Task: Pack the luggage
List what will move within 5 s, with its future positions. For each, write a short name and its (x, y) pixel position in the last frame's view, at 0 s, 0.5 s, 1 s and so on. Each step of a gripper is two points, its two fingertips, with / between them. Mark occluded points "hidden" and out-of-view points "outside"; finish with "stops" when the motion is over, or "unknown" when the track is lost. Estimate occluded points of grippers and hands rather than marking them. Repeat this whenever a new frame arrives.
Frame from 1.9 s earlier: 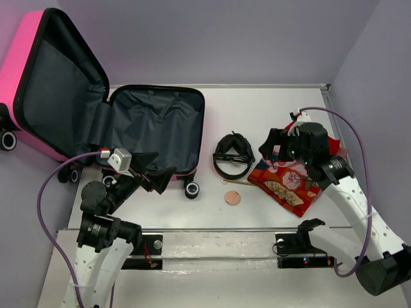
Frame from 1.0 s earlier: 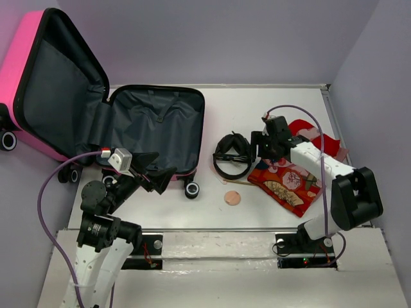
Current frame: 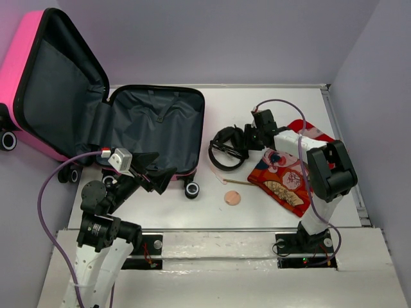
black headphones: (229, 148) (224, 125) (189, 127) (161, 139) stops
small pink cosmetic spatula: (218, 175) (218, 175) (218, 175) (218, 175) (218, 175) (219, 175) (220, 173) (220, 172) (220, 170) (219, 159) (218, 147)
robot's left gripper: (159, 152)/(176, 166) (159, 152)/(176, 166) (153, 150)/(171, 159) stops
robot's right gripper: (242, 147)/(247, 148) (250, 124)/(256, 125) (189, 113)/(202, 111) (221, 154)/(225, 152) (215, 173)/(223, 169) (217, 176)/(219, 175) (219, 163)/(219, 163) (203, 135)/(206, 134) (218, 164)/(226, 162) (220, 167)/(220, 166) (219, 151)/(219, 151)

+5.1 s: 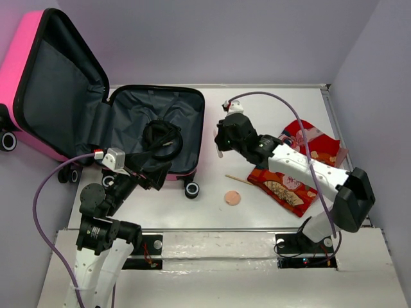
small pink cosmetic spatula: (218, 144) (176, 139) (185, 155) stops
thin golden pencil: (241, 180) (241, 180) (241, 181) (241, 187) (228, 153) (168, 143) stops
round peach powder puff: (232, 198) (232, 198) (232, 198) (232, 198) (232, 198) (232, 198) (232, 197) (227, 188) (175, 148) (159, 138) (159, 138)
robot's left gripper: (152, 151)/(171, 161) (152, 151)/(171, 160) (152, 151)/(170, 160) (152, 151)/(170, 161) (153, 151)/(171, 161) (153, 151)/(171, 161) (153, 151)/(171, 161) (153, 151)/(171, 161) (152, 151)/(171, 160) (157, 152)/(175, 162) (162, 155)/(178, 165)
robot's right gripper: (216, 138)/(216, 138) (198, 144)/(208, 141) (231, 178)/(241, 173) (233, 179)/(234, 179) (229, 153)/(229, 153) (178, 123)/(191, 118) (231, 192)/(243, 189) (230, 189)/(230, 189) (170, 124)/(190, 118) (309, 136)/(325, 151) (319, 159)/(330, 176)

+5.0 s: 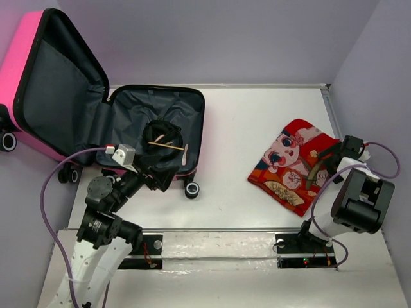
thin golden pencil: (166, 146) (166, 146) (166, 146) (166, 146) (166, 146) (166, 146) (166, 146) (166, 146) (166, 146) (164, 159) (159, 160)
red patterned folded cloth: (297, 167) (273, 156) (264, 151) (264, 151) (264, 151) (262, 151) (259, 152) (253, 137) (183, 92) (149, 128) (153, 128)
robot's left gripper: (162, 155)/(179, 165) (185, 158)/(200, 167) (227, 159)/(247, 168) (218, 165)/(237, 172) (220, 166)/(239, 173) (226, 169)/(240, 173) (234, 173)/(234, 174) (230, 129)/(231, 129) (141, 95)/(142, 95) (105, 132)/(126, 121) (75, 147)/(98, 129)
robot's right gripper: (319, 158)/(329, 174) (289, 143)/(297, 151) (284, 139)/(295, 149) (288, 137)/(301, 148) (282, 126)/(292, 135) (276, 132)/(279, 136) (276, 136)/(277, 137) (275, 111)/(275, 112) (215, 66)/(216, 67) (174, 107)/(186, 112) (191, 82)/(204, 80)

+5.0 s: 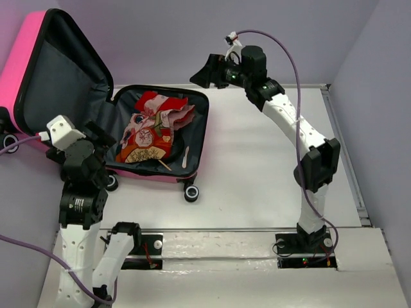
pink hard-shell suitcase: (101, 112) (101, 112) (103, 109) (130, 113) (144, 122) (150, 126) (154, 127) (158, 128) (188, 133) (202, 135) (202, 135)
robot's left gripper: (77, 144)/(101, 127) (44, 159)/(63, 141) (56, 140)/(56, 140) (102, 138)/(102, 138) (164, 144)/(189, 148) (97, 97)/(104, 93) (79, 124)/(97, 109) (102, 119)/(118, 107) (146, 134)/(163, 126) (128, 53)/(145, 44) (141, 79)/(153, 72)
robot's right gripper: (190, 80)/(203, 79) (215, 144)/(222, 141) (210, 139)/(220, 138) (202, 130)/(203, 130) (199, 128)/(205, 129) (220, 126)/(220, 126) (220, 141)/(234, 140) (219, 120)/(234, 121) (238, 114)/(252, 116) (252, 140)/(252, 140) (246, 179)/(246, 179)

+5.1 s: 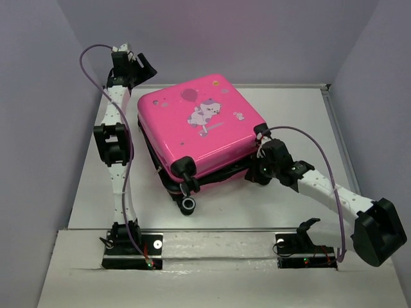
pink hard-shell suitcase: (202, 135) (197, 130) (185, 133) (178, 127) (177, 127) (177, 127) (176, 126) (177, 123) stops
robot's left gripper: (145, 79)/(156, 72) (153, 93)/(164, 87) (127, 113)/(139, 104) (117, 119)/(136, 109) (116, 74)/(134, 63) (121, 73)/(136, 65) (130, 92)/(143, 85) (122, 112)/(135, 104) (127, 78)/(150, 72) (154, 158)/(174, 153) (116, 86)/(122, 81)
robot's right gripper: (245, 176)/(245, 176) (244, 159)/(244, 159) (241, 133)/(241, 133) (221, 94)/(236, 97) (231, 137)/(231, 137) (220, 175)/(220, 175) (222, 161)/(222, 161) (232, 118)/(233, 118) (240, 103)/(247, 104) (234, 158)/(235, 157) (240, 145)/(240, 145)

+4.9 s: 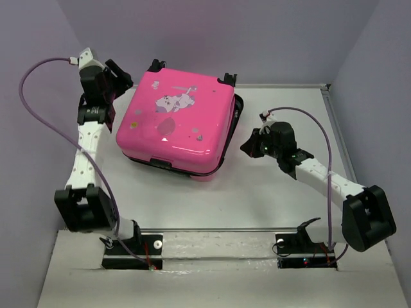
pink hard-shell suitcase: (179, 123) (179, 123) (186, 124) (194, 125) (192, 126) (187, 126) (186, 126) (186, 125) (185, 122) (184, 117) (184, 116)
robot's left gripper: (116, 84)/(129, 76) (120, 107)/(120, 107) (138, 132)/(138, 132) (143, 132)/(143, 132) (156, 101)/(156, 101) (118, 107)/(136, 96) (130, 128)/(145, 118) (135, 120)/(148, 111) (144, 77)/(159, 67) (178, 60)/(191, 58) (159, 94)/(176, 90)
robot's right gripper: (240, 147)/(240, 147) (238, 135)/(238, 135) (238, 121)/(238, 121) (243, 114)/(246, 114) (242, 114)/(245, 114) (238, 117)/(252, 120) (236, 117)/(250, 120) (236, 121)/(244, 127) (237, 126)/(244, 132) (227, 131)/(235, 137) (237, 134)/(238, 134)

